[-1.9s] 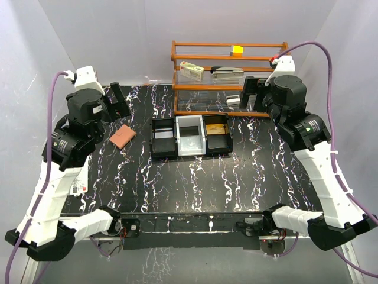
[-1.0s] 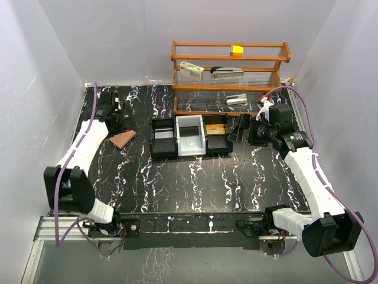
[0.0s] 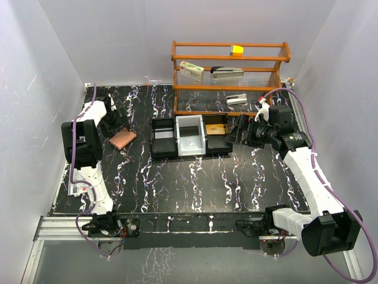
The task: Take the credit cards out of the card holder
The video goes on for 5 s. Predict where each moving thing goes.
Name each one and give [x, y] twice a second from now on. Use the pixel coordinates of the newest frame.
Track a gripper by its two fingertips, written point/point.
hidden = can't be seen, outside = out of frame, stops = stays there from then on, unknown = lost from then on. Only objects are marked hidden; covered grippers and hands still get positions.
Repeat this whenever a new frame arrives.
pink leather card holder: [123, 139] [127, 151] [130, 153] [131, 153] [141, 162] [153, 168] [175, 178] [191, 186] [190, 186] [192, 182] [203, 167]
robot's left gripper: [114, 133]/[128, 128] [118, 149]/[129, 144] [123, 160]/[132, 154] [119, 135]/[129, 130] [129, 158]/[133, 156] [145, 171]/[146, 171] [162, 179]/[162, 179] [176, 184]/[182, 182] [177, 183]/[183, 182] [177, 183]/[184, 181] [167, 174]/[180, 171]
robot's right gripper: [226, 139]/[241, 141] [226, 141]/[241, 144] [224, 142]/[239, 146] [224, 141]/[239, 145] [224, 143]/[239, 147] [221, 148]/[235, 154] [207, 161]/[219, 166] [204, 176]/[211, 181] [200, 184]/[204, 186] [201, 180]/[201, 180] [212, 166]/[212, 166]

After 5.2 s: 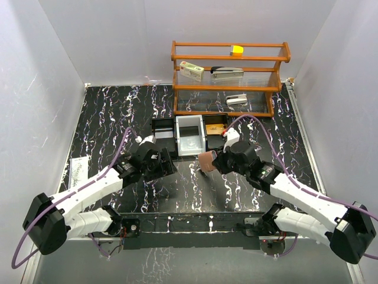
pink leather card holder: [207, 161] [197, 170] [195, 174] [195, 178] stops
robot's left gripper: [162, 174]/[178, 169] [150, 172]/[168, 165] [148, 169]/[166, 162] [149, 169]/[167, 163] [156, 170]/[174, 164] [163, 175]/[179, 169] [157, 183]/[172, 173] [161, 182]/[175, 174] [170, 183]/[182, 177] [182, 183]/[190, 179] [188, 181]/[191, 179]
robot's right gripper: [213, 162]/[213, 162] [206, 170]/[206, 170] [202, 173]/[202, 173] [202, 189]/[202, 186] [201, 180]/[208, 169] [189, 179]/[199, 175] [189, 185]/[199, 182] [188, 180]/[195, 177] [197, 178]/[199, 178] stops

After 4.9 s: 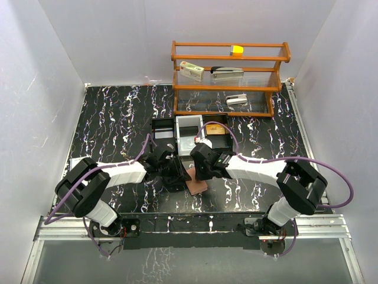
pink leather card holder: [196, 181] [195, 181] [195, 180] [195, 180] [194, 180] [194, 180] [194, 180] [191, 181] stops
robot's left gripper: [187, 181]/[192, 179] [187, 180]/[189, 180] [187, 180]/[188, 179] [187, 180]/[188, 179] [186, 180]/[188, 179] [186, 180]/[187, 179] [185, 180]/[187, 179] [176, 176]/[189, 172] [181, 175]/[195, 172] [183, 174]/[190, 172] [181, 173]/[183, 173]
robot's right gripper: [197, 177]/[198, 177] [197, 177]/[198, 177] [201, 173]/[205, 173] [203, 175]/[208, 174] [205, 173]/[209, 172] [205, 173]/[209, 173] [204, 176]/[204, 176] [201, 172]/[201, 172] [197, 173]/[197, 173] [197, 174]/[197, 174] [200, 171]/[200, 171]

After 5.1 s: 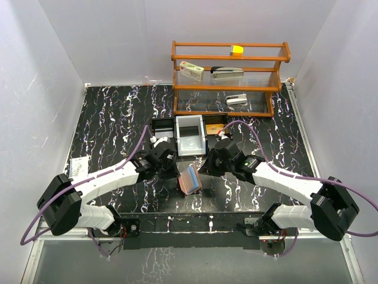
robot's left gripper: [180, 174]/[182, 174] [177, 178]/[177, 178] [172, 179]/[178, 177] [162, 176]/[181, 173] [166, 174]/[184, 172] [168, 174]/[185, 172] [169, 178]/[185, 177] [177, 177]/[190, 175] [186, 177]/[193, 176] [196, 180]/[200, 180] [199, 183]/[203, 183]
robot's right gripper: [200, 171]/[200, 171] [197, 172]/[197, 172] [191, 175]/[191, 175] [198, 173]/[198, 173] [204, 175]/[204, 175] [212, 176]/[212, 176] [214, 175]/[214, 175] [216, 177]/[216, 177] [216, 184]/[216, 184] [210, 179]/[215, 179] [203, 164]/[208, 164]

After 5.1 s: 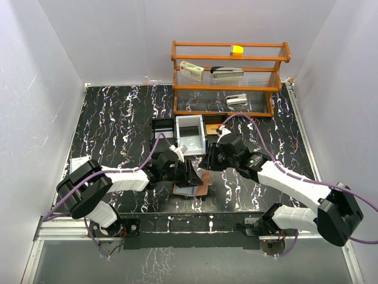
robot's left gripper: [200, 184]/[204, 184] [199, 187]/[205, 186] [186, 184]/[196, 184] [165, 181]/[182, 179] [156, 177]/[174, 173] [154, 176]/[172, 172] [153, 176]/[171, 171] [154, 177]/[171, 172] stops
robot's right gripper: [200, 165]/[202, 165] [196, 174]/[197, 174] [201, 180]/[204, 180] [203, 178]/[207, 178] [197, 178]/[202, 177] [185, 182]/[197, 180] [182, 182]/[195, 179] [181, 181]/[190, 179] [178, 183]/[190, 179] stops

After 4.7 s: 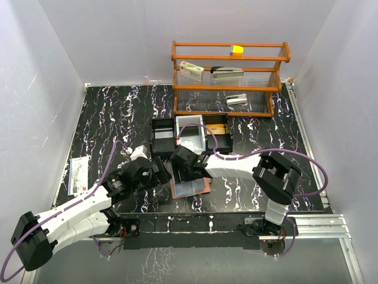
robot's left gripper: [155, 180]/[172, 175] [155, 180]/[171, 175] [155, 181]/[172, 176] [161, 183]/[176, 179] [173, 185]/[182, 183] [177, 187]/[182, 186] [179, 187]/[182, 186] [179, 186]/[182, 186] [178, 181]/[178, 181] [176, 182]/[182, 181] [187, 180]/[193, 179]
robot's right gripper: [178, 180]/[189, 177] [178, 179]/[189, 176] [178, 178]/[188, 175] [177, 178]/[187, 176] [177, 177]/[186, 176] [176, 178]/[185, 177] [175, 179]/[185, 178] [176, 174]/[187, 173] [189, 180]/[194, 180] [194, 185]/[198, 184] [195, 178]/[199, 177]

